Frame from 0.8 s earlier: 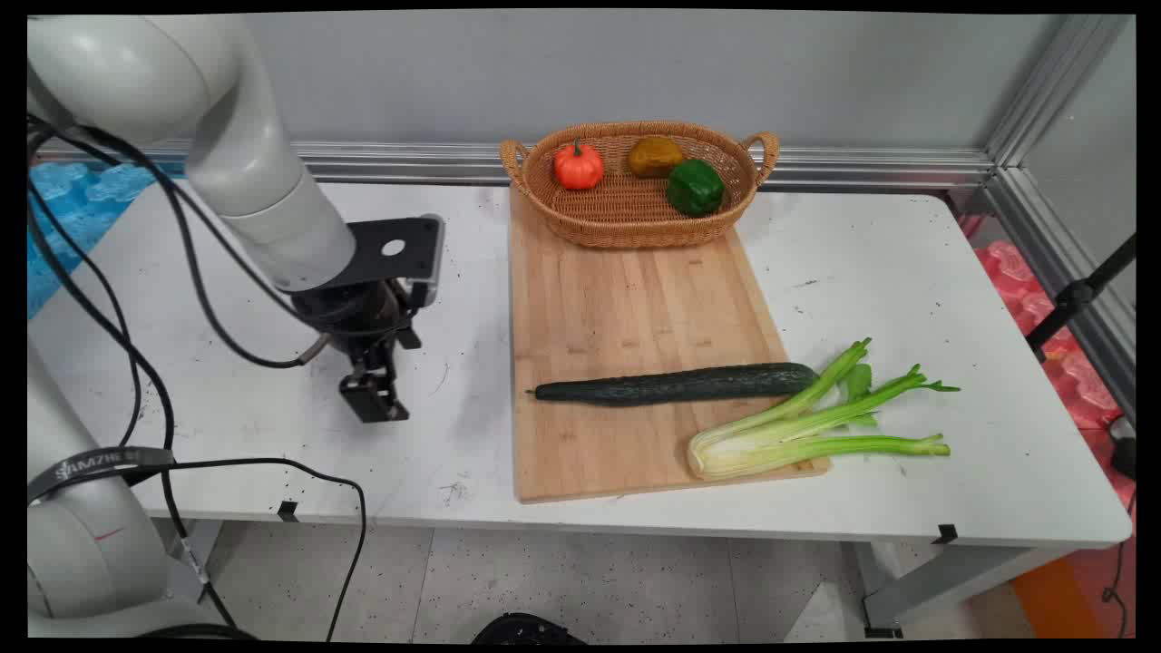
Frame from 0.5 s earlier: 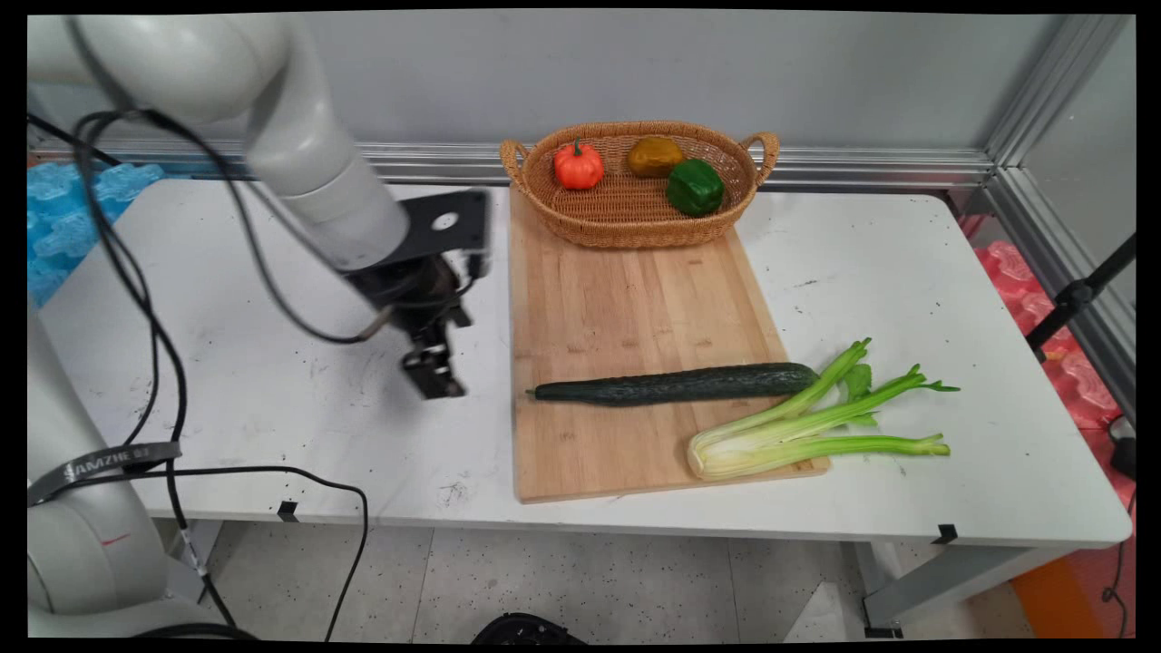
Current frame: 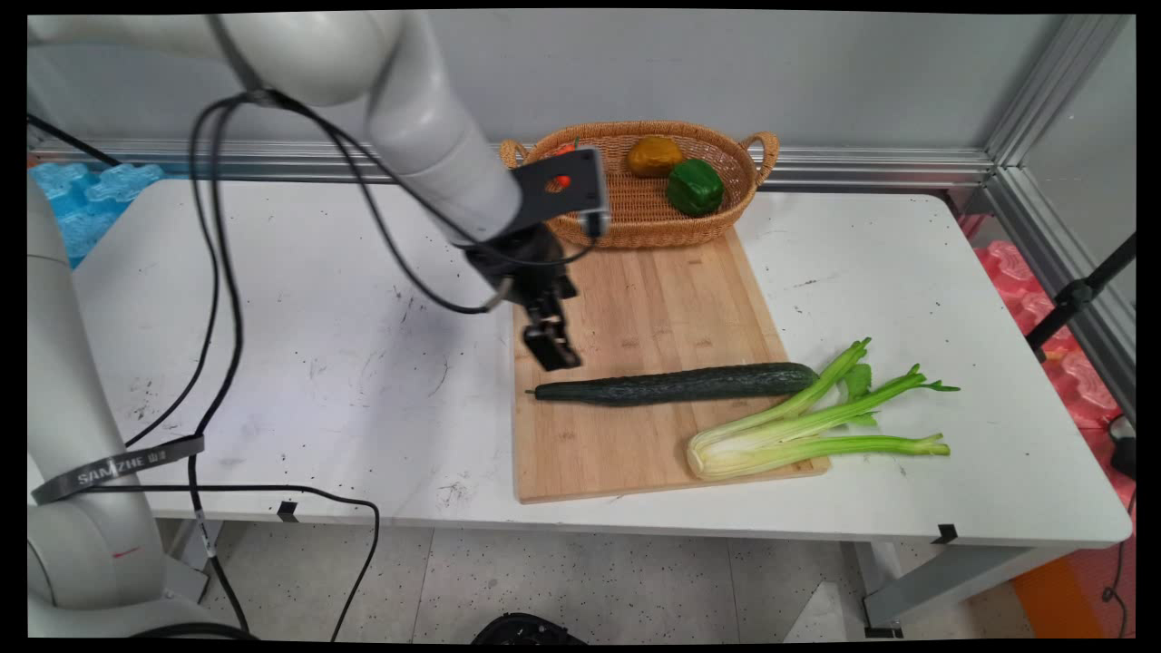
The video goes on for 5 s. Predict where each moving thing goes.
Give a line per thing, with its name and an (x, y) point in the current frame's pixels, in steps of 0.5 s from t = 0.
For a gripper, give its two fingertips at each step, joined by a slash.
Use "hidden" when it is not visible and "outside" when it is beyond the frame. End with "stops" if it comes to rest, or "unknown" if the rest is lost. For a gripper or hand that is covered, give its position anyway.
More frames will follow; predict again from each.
dark green cucumber: (678, 385) (678, 385) (678, 385) (678, 385) (679, 381) (685, 351) (696, 291) (701, 232) (707, 173) (700, 168) (689, 173)
black robot gripper: (571, 365)/(562, 328) (650, 377)/(637, 340) (666, 387)/(654, 350) (677, 398)/(666, 359) (686, 401)/(675, 365) (690, 368)/(681, 341) (700, 306)/(691, 280) (700, 244)/(692, 220) (700, 182)/(693, 160) (694, 180)/(687, 157) (684, 186)/(677, 162)

